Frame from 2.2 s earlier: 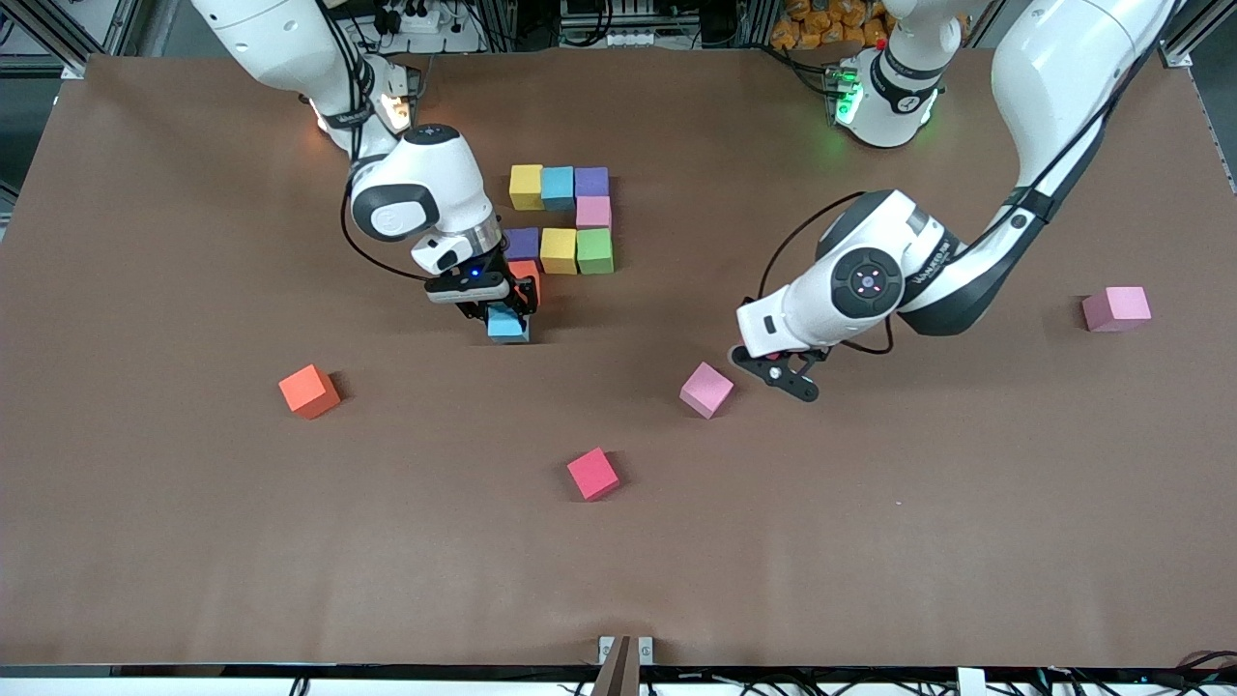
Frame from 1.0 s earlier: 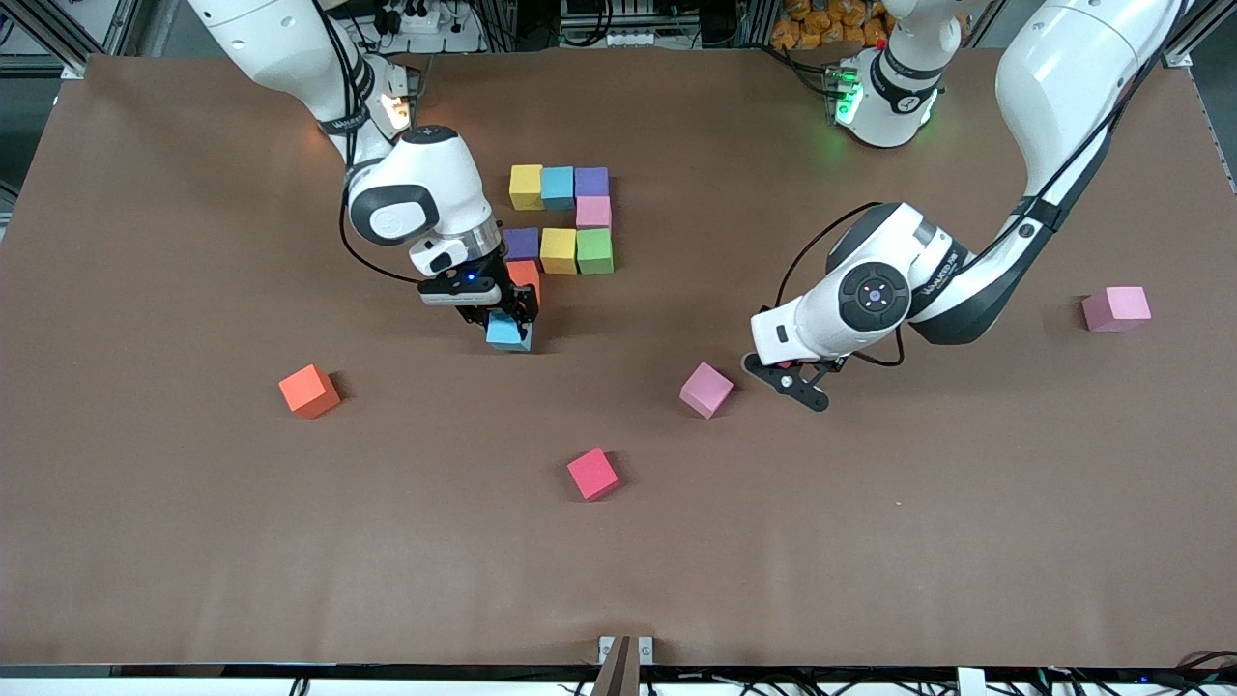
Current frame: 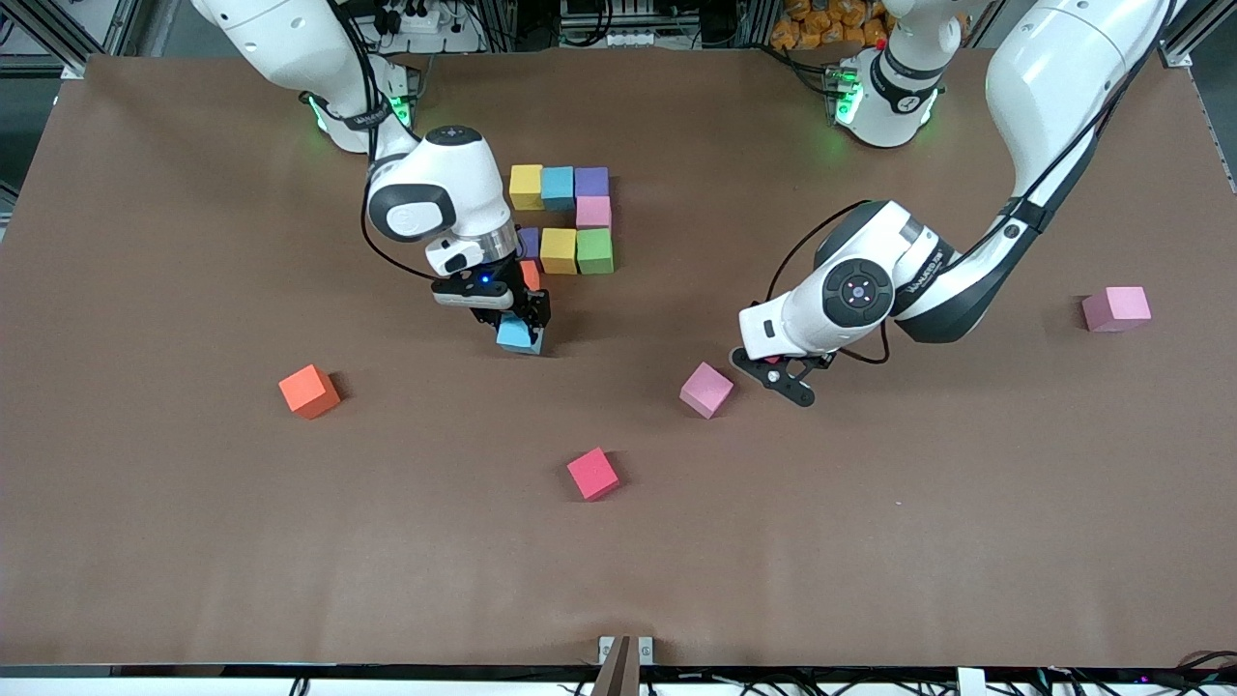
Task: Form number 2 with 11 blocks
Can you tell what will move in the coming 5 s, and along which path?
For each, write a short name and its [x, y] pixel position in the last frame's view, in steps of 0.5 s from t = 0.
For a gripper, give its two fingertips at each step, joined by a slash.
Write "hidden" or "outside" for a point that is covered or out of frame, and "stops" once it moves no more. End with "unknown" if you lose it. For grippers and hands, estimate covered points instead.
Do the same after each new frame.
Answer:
crimson block: [775, 344] [775, 344] [775, 344] [775, 344] [775, 344] [775, 344] [775, 344] [775, 344] [775, 344] [768, 342] [740, 334]
robot's left gripper: [760, 337]/[787, 354] [760, 337]/[786, 354] [759, 337]/[786, 354] [759, 337]/[786, 353] [759, 337]/[786, 353] [759, 337]/[785, 353] [759, 337]/[785, 353] [759, 337]/[785, 353] [759, 337]/[785, 353] [758, 336]/[785, 353] [722, 317]/[747, 336]
robot's right gripper: [508, 341]/[535, 343] [506, 338]/[534, 338] [503, 334]/[530, 334] [508, 330]/[535, 330] [512, 328]/[540, 325] [511, 328]/[539, 325] [512, 328]/[540, 325] [512, 327]/[541, 325] [502, 324]/[549, 320] [503, 326]/[551, 322] [502, 339]/[551, 335]

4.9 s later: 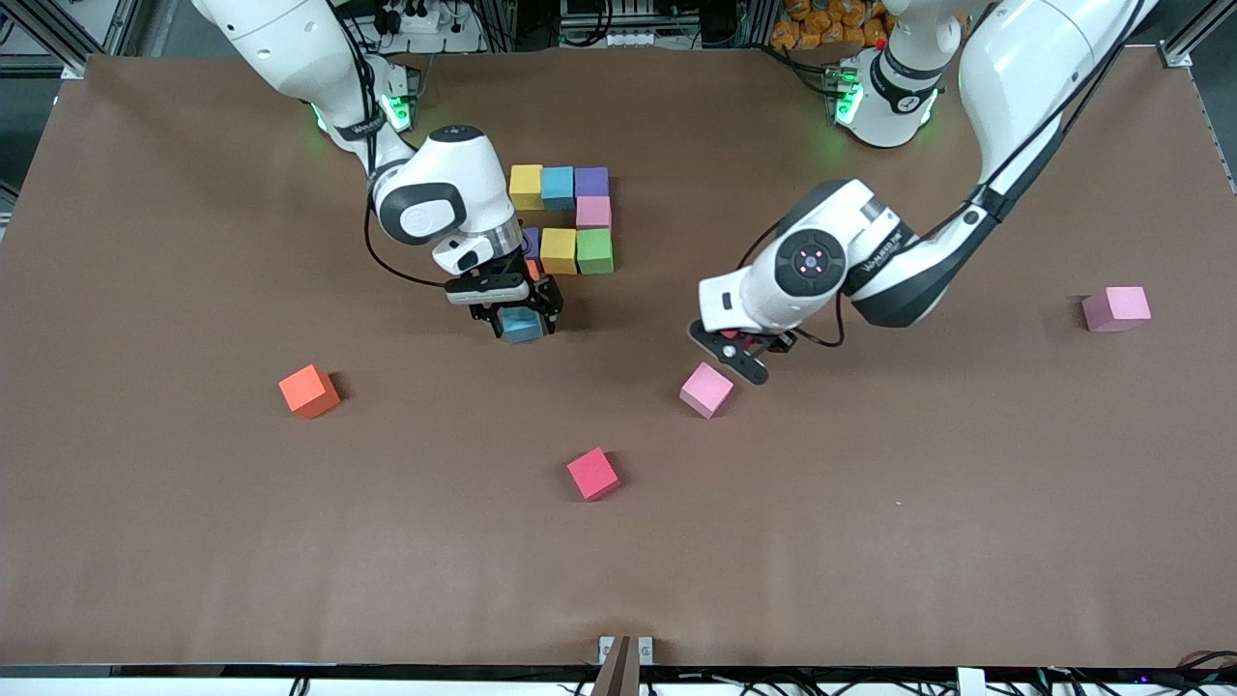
crimson block: [742, 334] [723, 326] [681, 305] [625, 296] [609, 309] [593, 313] [575, 325] [563, 329] stops
robot's left gripper: [725, 318]/[750, 337] [713, 312]/[736, 334] [668, 289]/[688, 314] [616, 279]/[633, 304] [608, 290]/[620, 316] [594, 293]/[603, 319] [573, 308]/[581, 333] [564, 312]/[570, 337] stops
robot's right gripper: [503, 337]/[552, 333] [481, 361]/[531, 359] [443, 385]/[491, 390] [438, 393]/[477, 410] [413, 418]/[435, 450] [384, 443]/[392, 481] [360, 457]/[349, 508] [349, 452]/[333, 511] [327, 434]/[328, 494] [299, 414]/[331, 463] [260, 402]/[319, 427]

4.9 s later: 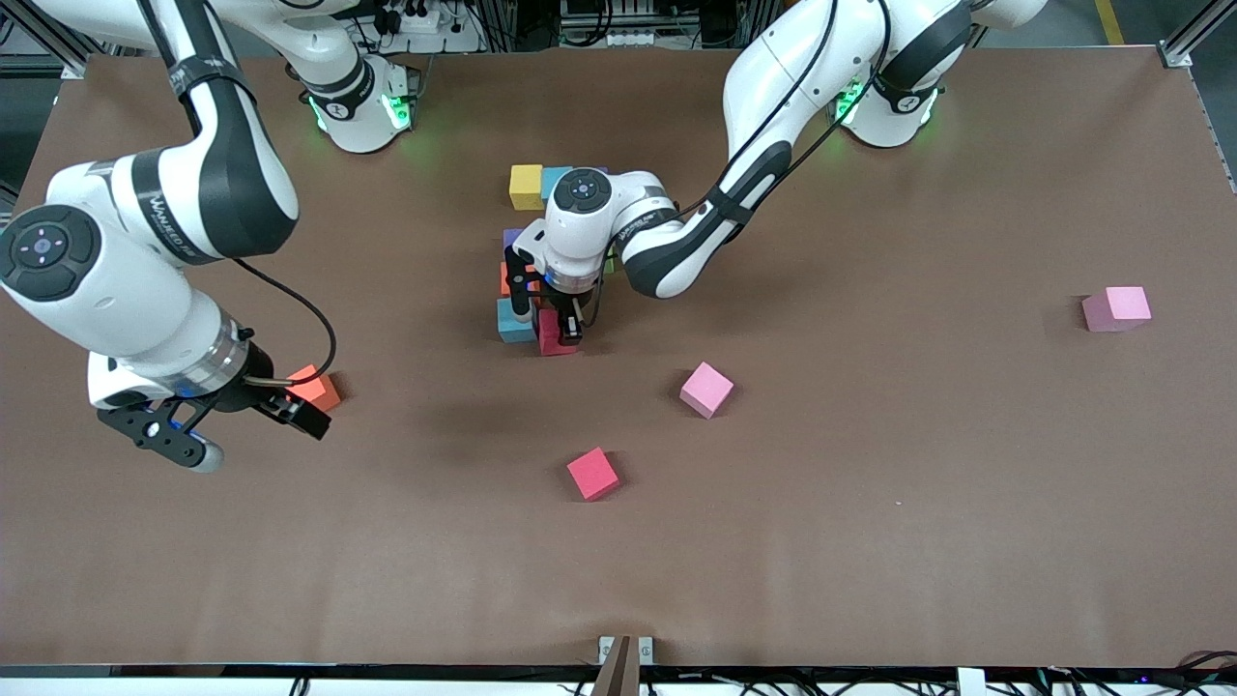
robot's left gripper: [558, 316]/[563, 341] [558, 309]/[563, 334] [558, 299]/[562, 324] [558, 299]/[561, 323] [561, 285]/[566, 328] [562, 285]/[565, 328] [560, 291]/[564, 334] [564, 303]/[568, 347] [563, 306]/[568, 349] [562, 306]/[570, 350] [558, 294]/[565, 337]
robot's right gripper: [263, 403]/[321, 430] [233, 397]/[302, 403] [186, 384]/[260, 381] [177, 385]/[252, 379] [117, 383]/[192, 373] [120, 346]/[194, 341] [130, 325]/[203, 319] [128, 325]/[201, 319] [118, 319]/[192, 314] stops

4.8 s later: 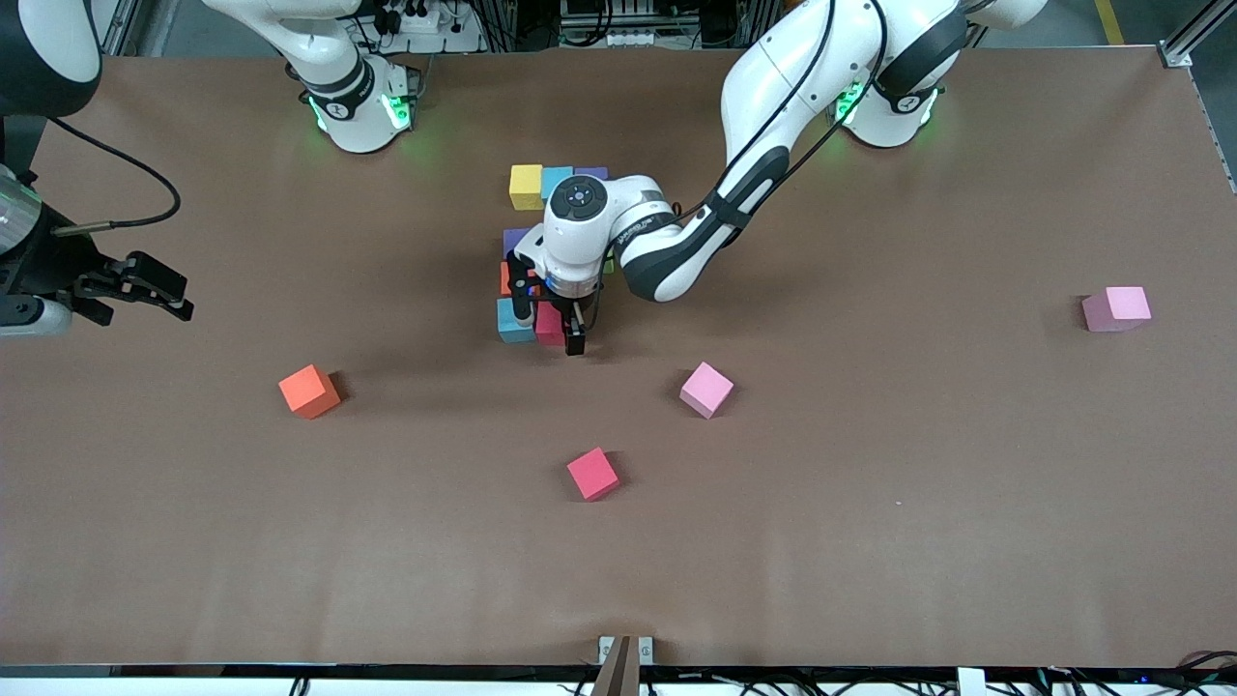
robot's left gripper: [561, 306]/[569, 349] [558, 283]/[564, 327] [563, 276]/[569, 323] [617, 310]/[627, 362] [670, 346]/[693, 399] [676, 357]/[705, 407] [681, 346]/[707, 391] [709, 357]/[740, 398] [696, 354]/[732, 392] [695, 364]/[732, 402] [688, 368]/[724, 405]
robot's right gripper: [115, 319]/[189, 315] [114, 319]/[188, 314] [115, 319]/[189, 314] [114, 318]/[188, 314] [85, 304]/[165, 301] [73, 290]/[153, 296] [30, 256]/[117, 262] [50, 253]/[134, 260] [101, 248]/[180, 246] [101, 256]/[179, 253] [119, 265]/[197, 261]

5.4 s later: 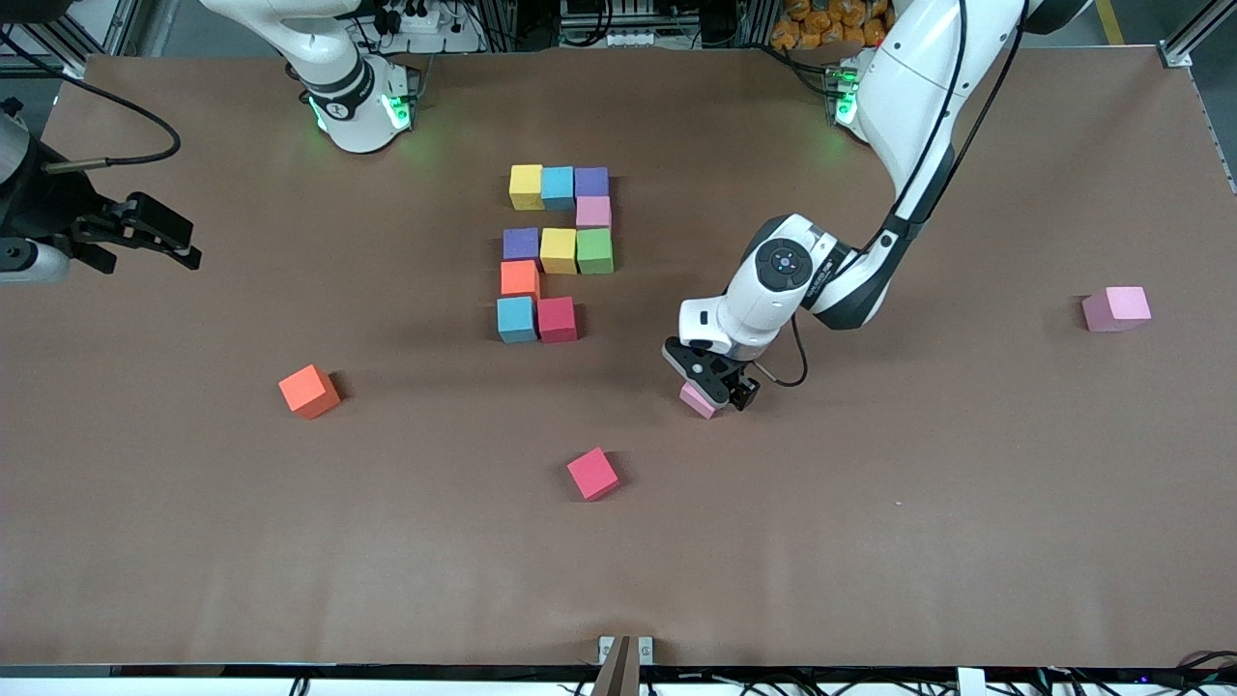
light pink block: [705, 389] [701, 388] [667, 363] [625, 328] [611, 319] [602, 311] [601, 310] [601, 313] [599, 316] stops
robot's left gripper: [686, 368]/[721, 404] [688, 377]/[712, 402] [653, 347]/[669, 373] [620, 311]/[622, 337] [610, 306]/[611, 332] [597, 289]/[597, 317] [602, 295]/[600, 323] [601, 298]/[599, 326] [598, 301]/[595, 330] stops

